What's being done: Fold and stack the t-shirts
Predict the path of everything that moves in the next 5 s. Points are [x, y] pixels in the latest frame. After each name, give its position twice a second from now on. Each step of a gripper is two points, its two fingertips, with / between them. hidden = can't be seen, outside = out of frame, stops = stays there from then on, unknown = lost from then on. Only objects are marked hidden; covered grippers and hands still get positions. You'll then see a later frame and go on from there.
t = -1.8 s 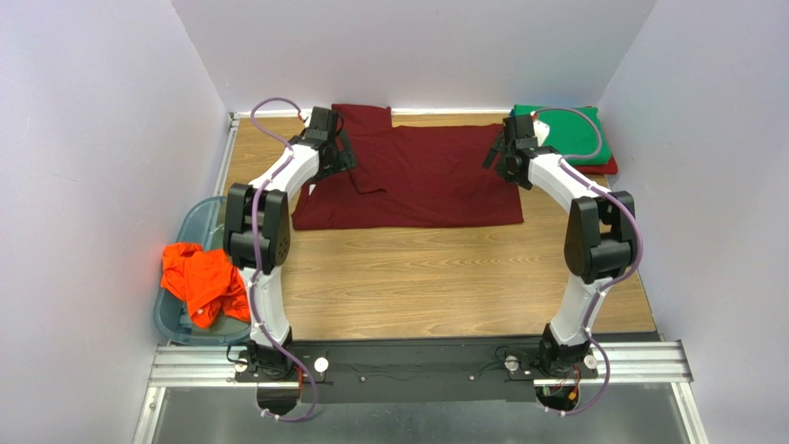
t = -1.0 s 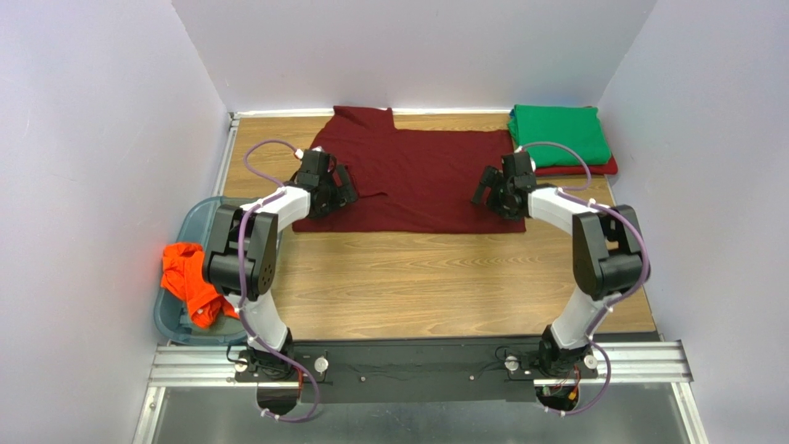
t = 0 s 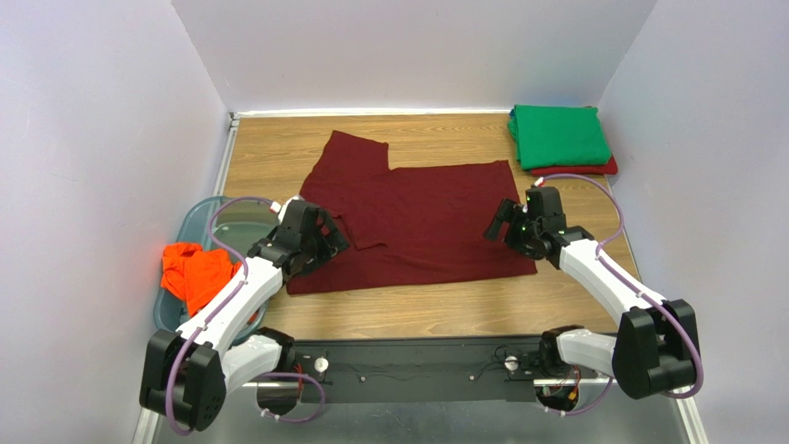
left gripper: [345, 245]/[323, 263] [362, 243]/[346, 253] [364, 243]/[358, 247] [365, 239]/[361, 243] [372, 226]/[368, 230] [381, 215]/[375, 221] [394, 197]/[377, 206] [386, 158]/[358, 169] [358, 112]/[327, 120] [356, 117]/[326, 122] [355, 130]/[328, 134]
right gripper: [487, 236]/[510, 248] [486, 233]/[510, 245] [488, 232]/[512, 244] [490, 232]/[513, 244] [491, 231]/[514, 243] [491, 230]/[514, 242] [492, 224]/[516, 237] [492, 206]/[517, 218] [492, 198]/[516, 210] [493, 201]/[517, 212] [493, 205]/[517, 215]

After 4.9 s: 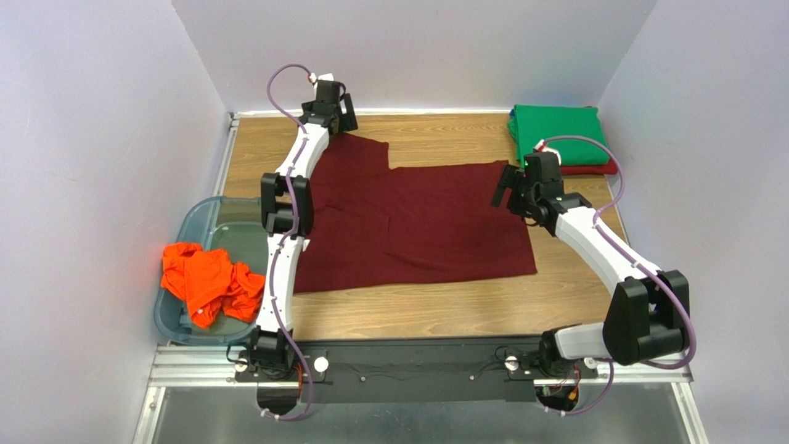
left gripper: [355, 130]/[327, 133] [355, 132]/[334, 138] [355, 135]/[342, 140] [354, 138]/[348, 142] [353, 138]/[348, 142] [353, 138]/[348, 142] [353, 138]/[348, 142] [353, 139]/[348, 143] [351, 145]/[347, 148] [350, 157]/[345, 161] [350, 173]/[346, 176]
right gripper: [493, 205]/[517, 215] [493, 205]/[517, 215] [493, 205]/[517, 215] [492, 202]/[515, 212] [479, 172]/[502, 182] [475, 154]/[494, 164] [481, 156]/[493, 164] [487, 161]/[493, 165] [489, 162]/[494, 165] [492, 163]/[497, 167] [497, 172]/[502, 176]

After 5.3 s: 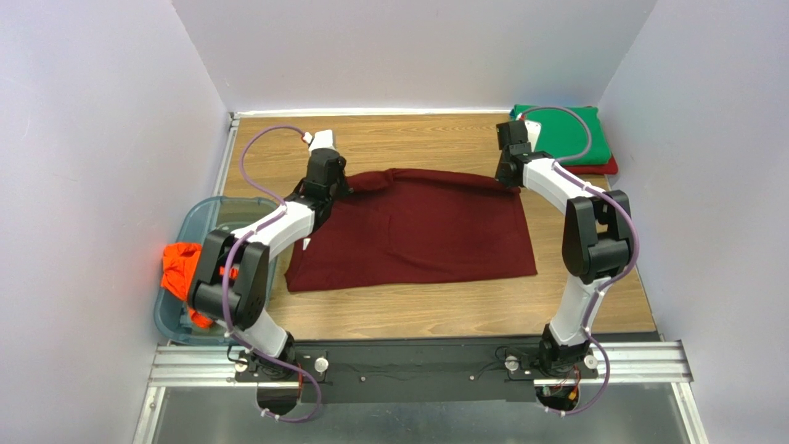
left gripper: [349, 189]/[344, 192] [340, 207]/[335, 211] [334, 219]/[329, 223] [335, 238]/[330, 242] [334, 254]/[329, 258] [339, 238]/[323, 256] [345, 216]/[323, 236] stops
right gripper: [499, 181]/[504, 185] [503, 185]/[508, 189] [505, 185]/[510, 189] [507, 196]/[512, 199] [511, 221]/[517, 225] [502, 211]/[520, 220] [426, 223]/[448, 225] [371, 236]/[393, 231] [357, 240]/[379, 235] [356, 253]/[378, 247] [367, 269]/[389, 261]

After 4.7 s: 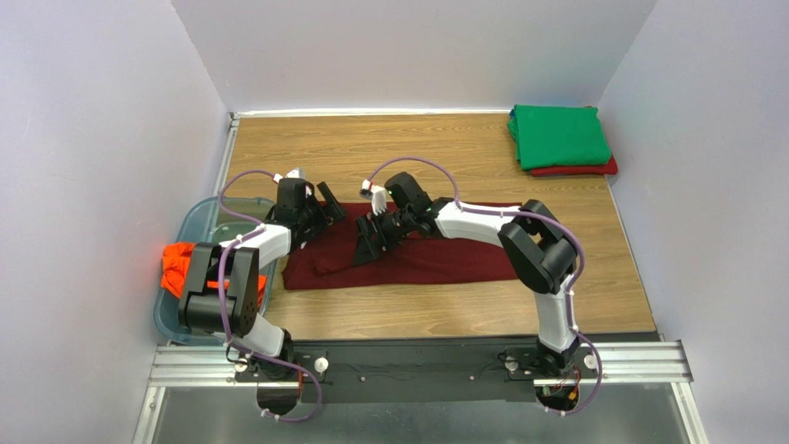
left gripper: [343, 216]/[320, 233] [341, 216]/[319, 233] [348, 218]/[326, 235] [360, 227]/[339, 242] [371, 196]/[349, 210] [409, 155]/[385, 165] [442, 149]/[416, 159] [450, 143]/[425, 155] [457, 127]/[430, 144] [431, 168]/[404, 189] [387, 285]/[366, 300]
right gripper: [357, 263]/[380, 255] [374, 273]/[396, 265] [420, 233]/[445, 236] [470, 216]/[493, 227] [479, 232]/[502, 244] [454, 287]/[479, 292] [420, 329]/[447, 325] [409, 328]/[436, 323] [414, 303]/[442, 305] [424, 288]/[452, 298] [429, 293]/[456, 300]

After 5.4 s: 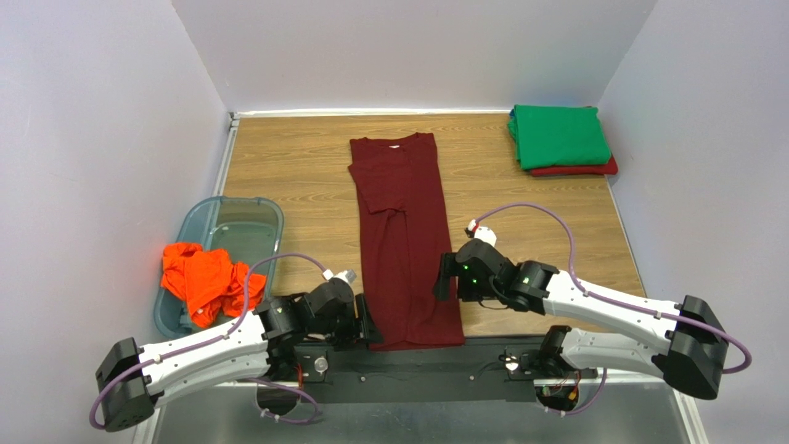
maroon t-shirt: [404, 244] [404, 244] [404, 244] [404, 244] [404, 244] [404, 243] [403, 231] [401, 216] [401, 207] stops
left gripper: [381, 338]/[365, 345] [377, 350]/[367, 353] [377, 345]/[370, 349] [376, 342]/[371, 346] [376, 340]/[371, 343] [373, 336]/[368, 340] [380, 312]/[375, 316] [378, 271]/[373, 276] [371, 235]/[366, 240] [369, 217]/[364, 222] [368, 214]/[362, 220]
right gripper: [438, 296]/[464, 301] [439, 310]/[465, 311] [439, 319]/[466, 318] [450, 340]/[470, 336] [457, 340]/[469, 338] [462, 333]/[469, 333] [454, 302]/[459, 303] [443, 263]/[448, 266] [437, 232]/[442, 234] [438, 214]/[443, 217] [439, 209]/[444, 212]

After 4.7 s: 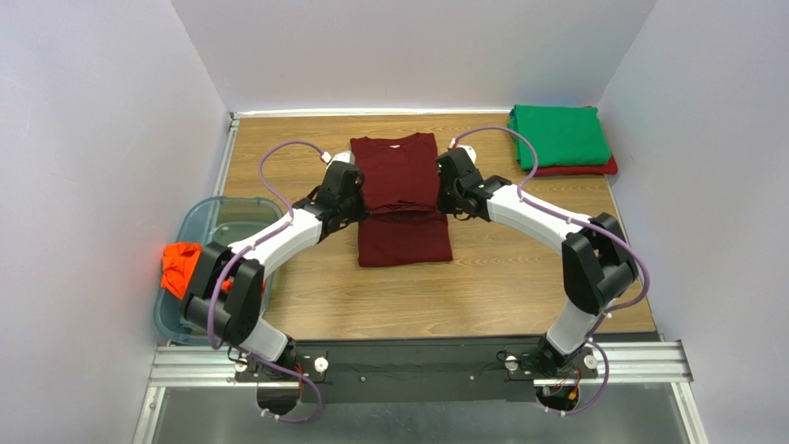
left gripper: [369, 213]/[364, 218] [370, 213]/[362, 220] [373, 213]/[359, 225] [371, 226]/[351, 243] [368, 247]/[348, 263] [368, 252]/[351, 264] [366, 257]/[356, 265] stops
right gripper: [439, 210]/[444, 212] [436, 208]/[444, 211] [427, 208]/[445, 212] [409, 210]/[434, 212] [389, 200]/[414, 202] [410, 199]/[434, 205] [437, 227]/[461, 234] [443, 248]/[464, 253] [446, 256]/[460, 259] [449, 257]/[456, 259] [449, 258]/[454, 260]

